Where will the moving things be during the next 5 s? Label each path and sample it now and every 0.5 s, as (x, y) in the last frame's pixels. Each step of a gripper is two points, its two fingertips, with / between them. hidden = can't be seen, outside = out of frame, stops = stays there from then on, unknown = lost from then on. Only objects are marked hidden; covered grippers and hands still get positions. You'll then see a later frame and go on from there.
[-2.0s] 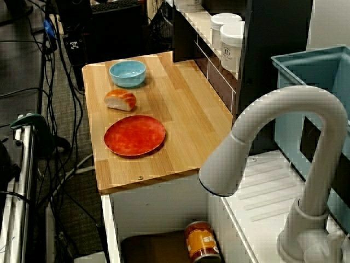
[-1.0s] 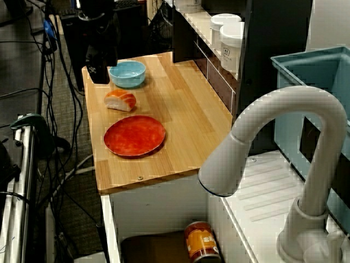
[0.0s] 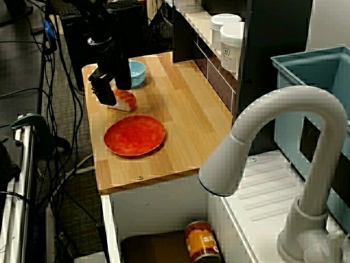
salmon sushi toy: (120, 100) (121, 100) (121, 101) (121, 100) (117, 95) (113, 90) (109, 84) (119, 103) (128, 121) (131, 128) (131, 128)
black robot gripper: (110, 105)/(125, 89) (112, 106)/(126, 90) (114, 108)/(126, 92) (115, 108)/(125, 92) (111, 104)/(121, 87) (107, 100)/(117, 82) (102, 95)/(113, 77) (109, 110)/(119, 91) (116, 125)/(126, 105) (115, 120)/(125, 99) (111, 91)/(119, 73)

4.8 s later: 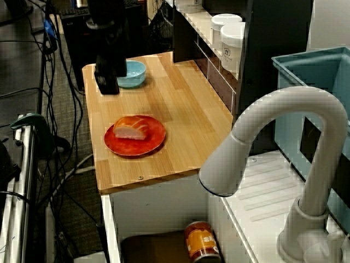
light blue bowl: (127, 74) (127, 74) (127, 74) (127, 74) (127, 74) (127, 74) (127, 74) (130, 67) (133, 59) (143, 54) (155, 83)
black robot gripper: (110, 94)/(120, 76) (111, 87)/(117, 69) (111, 82)/(117, 65) (111, 79)/(119, 63) (110, 78)/(117, 62) (113, 83)/(119, 69) (116, 89)/(121, 76) (120, 80)/(124, 72) (125, 72)/(127, 67) (130, 68)/(133, 64) (137, 98)/(141, 94)

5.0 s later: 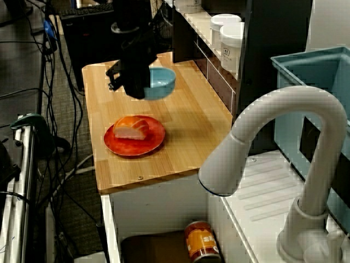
light blue bowl: (155, 83) (164, 95) (172, 106) (178, 113) (178, 118) (179, 118) (180, 128) (179, 133) stops
black robot gripper: (137, 98)/(141, 94) (145, 110)/(150, 106) (153, 121)/(157, 116) (159, 129)/(164, 124) (160, 134)/(165, 129) (162, 135)/(167, 130) (160, 141)/(171, 132) (150, 138)/(167, 125) (136, 127)/(157, 111) (124, 110)/(142, 91) (113, 115)/(125, 97)

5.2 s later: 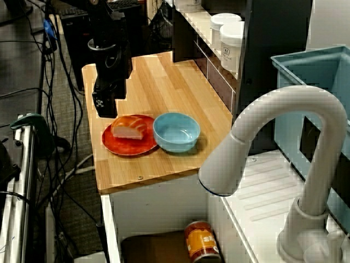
salmon sushi toy: (129, 128) (129, 128) (129, 128) (129, 128) (130, 127) (130, 123) (128, 112) (124, 104) (121, 96) (123, 84) (125, 71)
red plate: (132, 135) (132, 135) (132, 135) (132, 135) (132, 135) (130, 132) (125, 124) (122, 116) (118, 108) (118, 106) (118, 104)
black robot gripper: (108, 117)/(119, 99) (114, 125)/(123, 105) (116, 129)/(125, 110) (117, 133)/(126, 113) (119, 137)/(129, 117) (123, 137)/(130, 118) (121, 126)/(127, 108) (118, 118)/(123, 101) (115, 110)/(120, 93) (117, 97)/(121, 81) (120, 83)/(123, 68)

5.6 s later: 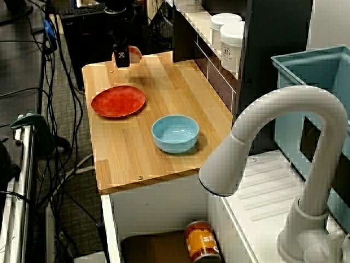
salmon sushi toy: (127, 56) (132, 65) (135, 70) stops
black robot gripper: (123, 67)/(125, 53) (128, 76)/(130, 62) (129, 81)/(131, 65) (122, 74)/(124, 57) (117, 73)/(119, 56) (123, 91)/(122, 72) (147, 107)/(140, 87) (166, 112)/(156, 94) (159, 122)/(151, 104) (157, 126)/(151, 108) (167, 113)/(159, 97)

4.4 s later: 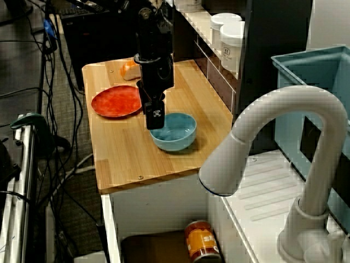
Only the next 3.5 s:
light blue bowl: (173, 132) (175, 132) (176, 132) (175, 132) (170, 130) (159, 114) (145, 78) (145, 66)
black robot gripper: (155, 129)/(150, 110) (165, 116)/(158, 99) (168, 119)/(161, 103) (165, 126)/(160, 111) (163, 125)/(161, 117) (156, 108)/(155, 102) (142, 75)/(141, 68) (142, 64)/(141, 58)

